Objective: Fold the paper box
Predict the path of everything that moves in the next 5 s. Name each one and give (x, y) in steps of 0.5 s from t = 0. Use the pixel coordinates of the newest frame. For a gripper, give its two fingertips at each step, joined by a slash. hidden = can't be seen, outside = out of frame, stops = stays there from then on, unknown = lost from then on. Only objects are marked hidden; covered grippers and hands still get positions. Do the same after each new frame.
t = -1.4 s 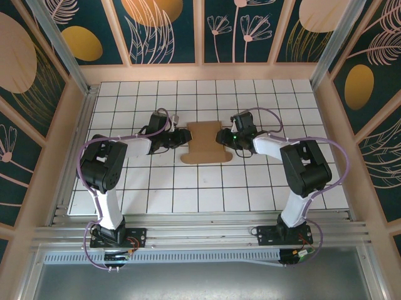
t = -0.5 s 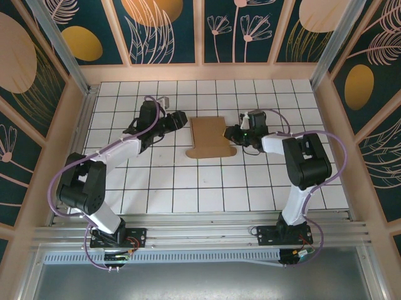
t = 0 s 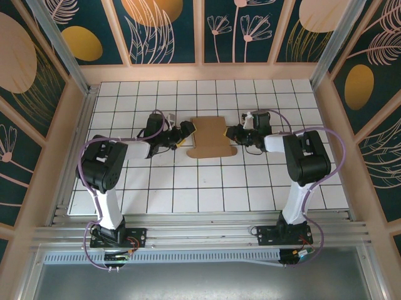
brown cardboard box: (210, 137) (210, 135) (211, 133) (211, 131) (210, 128) (208, 124) (207, 124) (207, 129) (206, 134) (203, 141) (202, 139)
robot's left gripper: (185, 139)/(195, 129) (194, 141)/(201, 131) (201, 137)/(203, 130) (199, 133)/(202, 126) (197, 127)/(200, 119) (197, 126)/(200, 119) (192, 120)/(197, 106) (145, 93)/(164, 89) (145, 106)/(166, 105) (149, 111)/(168, 109) (156, 117)/(174, 116)
robot's right gripper: (226, 134)/(228, 136) (227, 134)/(229, 135) (228, 132)/(231, 135) (230, 120)/(246, 118) (213, 151)/(223, 131) (211, 137)/(216, 126) (213, 133)/(217, 126) (213, 122)/(215, 112) (207, 138)/(207, 129) (205, 142)/(205, 127) (201, 139)/(201, 122)

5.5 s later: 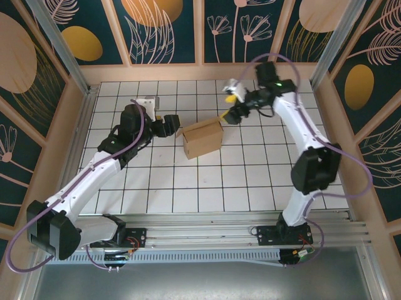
robot's left gripper: (161, 118)/(177, 117) (171, 130)/(184, 129) (175, 134)/(182, 134) (179, 133)/(180, 133) (180, 131)/(180, 131) (180, 131)/(180, 131) (180, 131)/(180, 131) (180, 132)/(180, 132) (181, 133)/(181, 133) stops
robot's right gripper: (220, 118)/(225, 103) (228, 119)/(232, 111) (223, 121)/(224, 117) (220, 123)/(221, 121) (220, 121)/(220, 121) (218, 122)/(218, 122) (216, 122)/(217, 122) (215, 123)/(216, 123) (216, 125)/(216, 125) (216, 125)/(216, 125) (217, 129)/(217, 129)

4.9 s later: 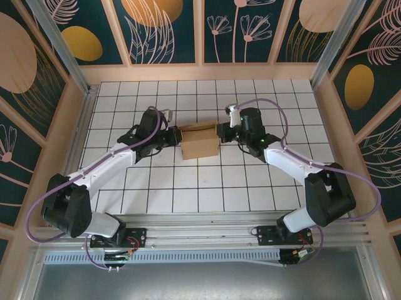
brown cardboard box: (199, 141) (200, 143) (197, 145) (195, 147) (194, 148) (194, 149) (193, 146) (191, 142) stops
robot's left gripper: (180, 136)/(180, 136) (179, 138)/(184, 138) (176, 143)/(183, 142) (161, 139)/(175, 131) (166, 149)/(177, 133) (172, 148)/(177, 136) (173, 148)/(176, 137) stops
robot's right gripper: (216, 128)/(217, 128) (217, 132)/(217, 131) (215, 133)/(216, 133) (212, 135)/(213, 134) (211, 135)/(212, 135) (211, 136)/(212, 135) (208, 145)/(216, 142) (218, 131)/(227, 131) (205, 114)/(214, 115) (205, 116)/(210, 117) (203, 113)/(211, 114)

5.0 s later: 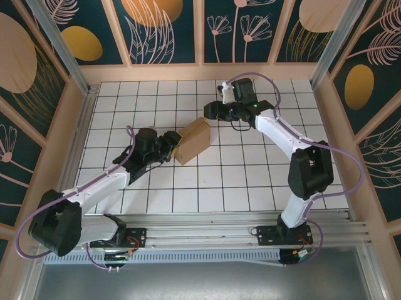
brown cardboard box: (192, 141) (192, 142) (192, 142) (192, 142) (200, 154) (201, 158) (200, 158) (196, 133) (192, 107) (190, 102) (190, 103)
robot's left gripper: (175, 147)/(180, 138) (176, 148)/(180, 140) (175, 149)/(181, 141) (168, 149)/(176, 140) (181, 162)/(186, 157) (174, 167)/(185, 161) (181, 161)/(194, 159) (181, 140)/(189, 137) (174, 105)/(180, 101) (174, 103)/(185, 97) (146, 98)/(166, 94)
robot's right gripper: (203, 113)/(211, 114) (205, 122)/(209, 122) (207, 124)/(212, 125) (207, 126)/(212, 126) (217, 155)/(222, 155) (221, 161)/(229, 164) (217, 164)/(221, 167) (213, 136)/(216, 138) (203, 100)/(206, 102) (203, 97)/(208, 101) (252, 92)/(265, 98)

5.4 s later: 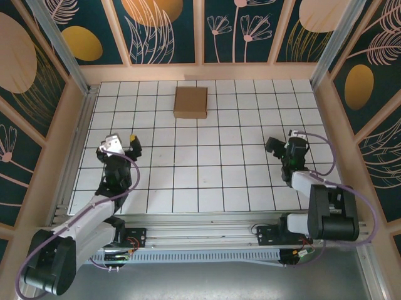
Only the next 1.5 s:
robot's left gripper: (107, 143)/(130, 136) (95, 152)/(117, 143) (102, 141)/(124, 135) (102, 141)/(124, 135)
robot's right gripper: (273, 139)/(293, 146) (271, 139)/(291, 142) (273, 136)/(294, 139) (270, 133)/(291, 136)

